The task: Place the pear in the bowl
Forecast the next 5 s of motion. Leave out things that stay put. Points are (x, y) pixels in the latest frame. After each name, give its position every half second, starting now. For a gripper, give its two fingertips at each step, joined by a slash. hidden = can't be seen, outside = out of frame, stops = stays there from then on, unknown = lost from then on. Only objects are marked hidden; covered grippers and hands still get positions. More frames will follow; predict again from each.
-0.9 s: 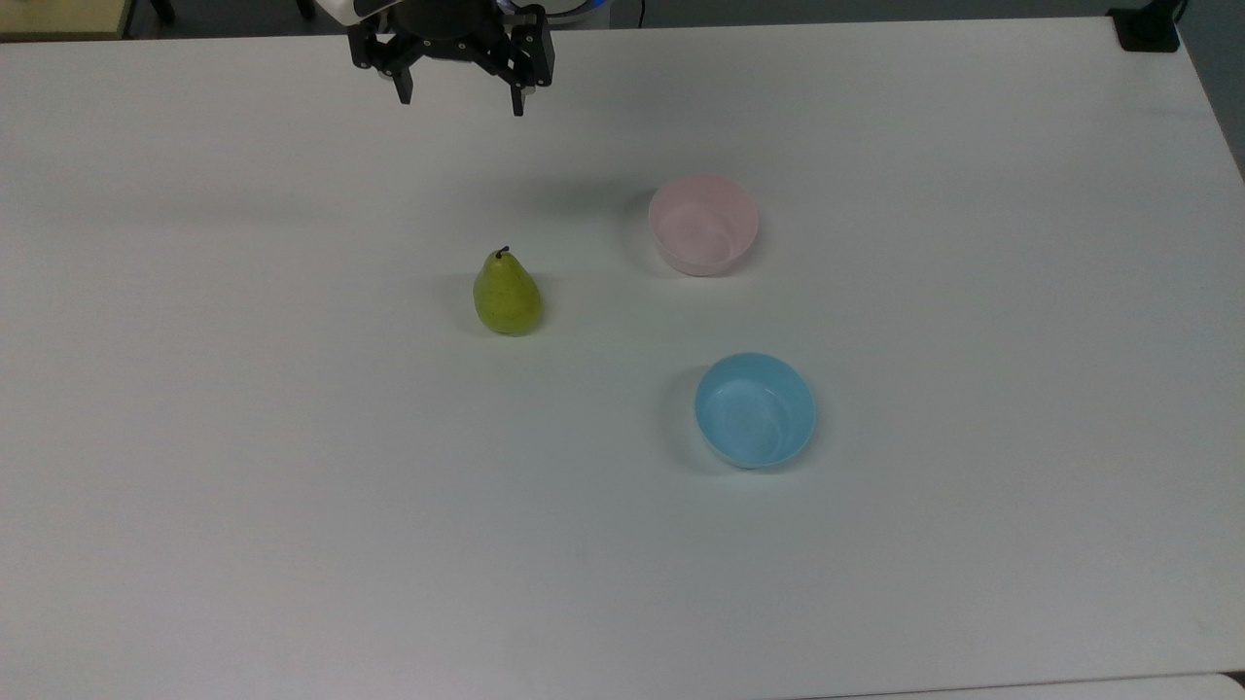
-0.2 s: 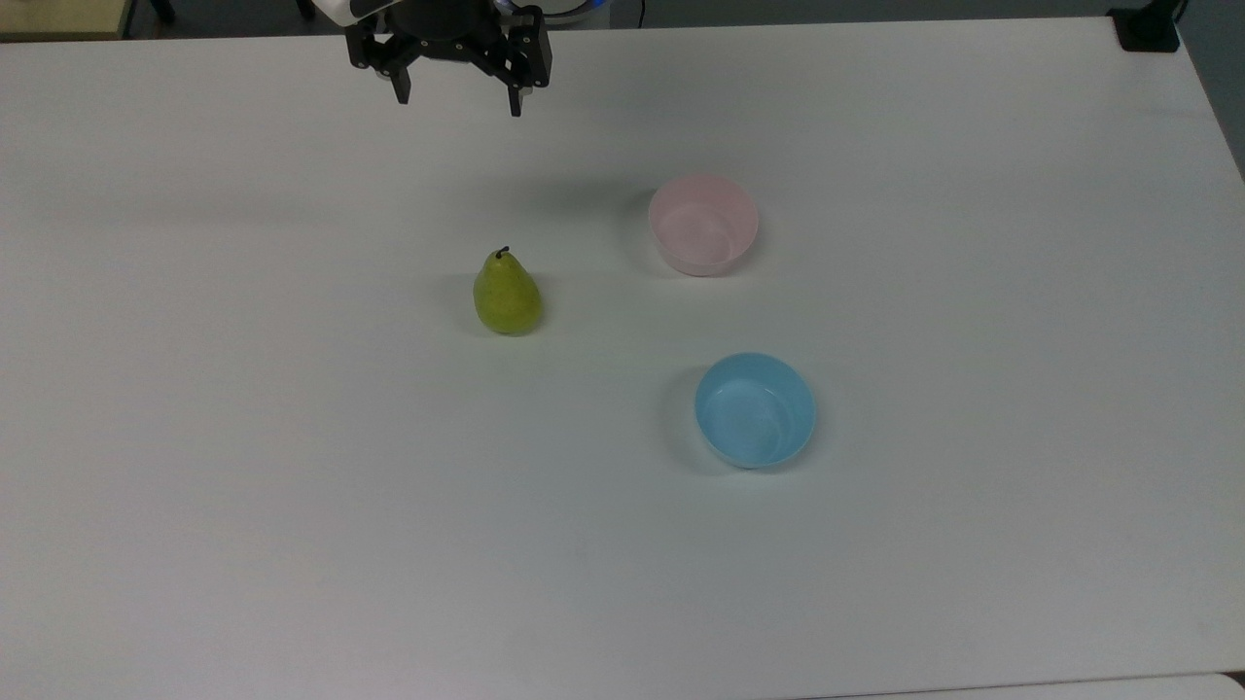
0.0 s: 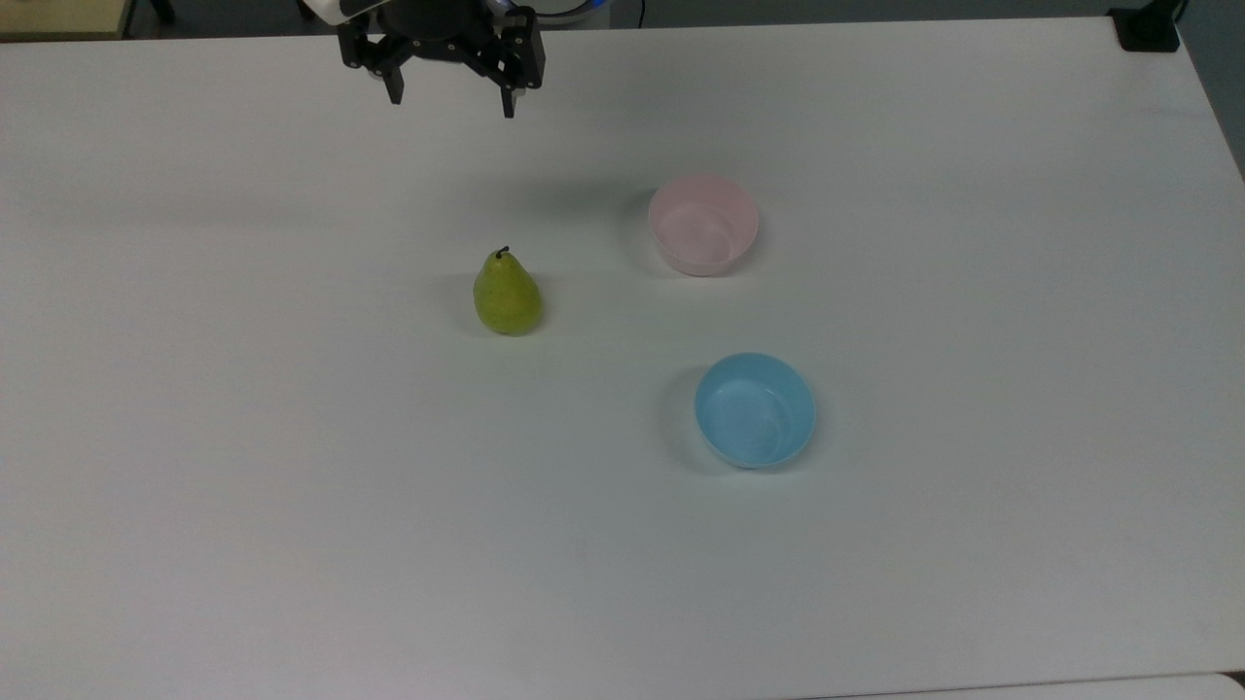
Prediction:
green pear: (508, 296) (508, 296) (508, 296) (508, 296) (507, 295) (488, 272) (497, 228) (633, 190) (692, 198) (705, 215) (708, 224)
gripper: (407, 96)/(508, 108) (403, 171)/(499, 183) (433, 271)/(520, 272) (478, 289)/(561, 285) (477, 293)/(535, 290) (467, 284)/(530, 282) (431, 213)/(503, 213) (604, 196)/(671, 188) (677, 200)/(736, 188) (680, 225)/(740, 210) (676, 221)/(753, 203)

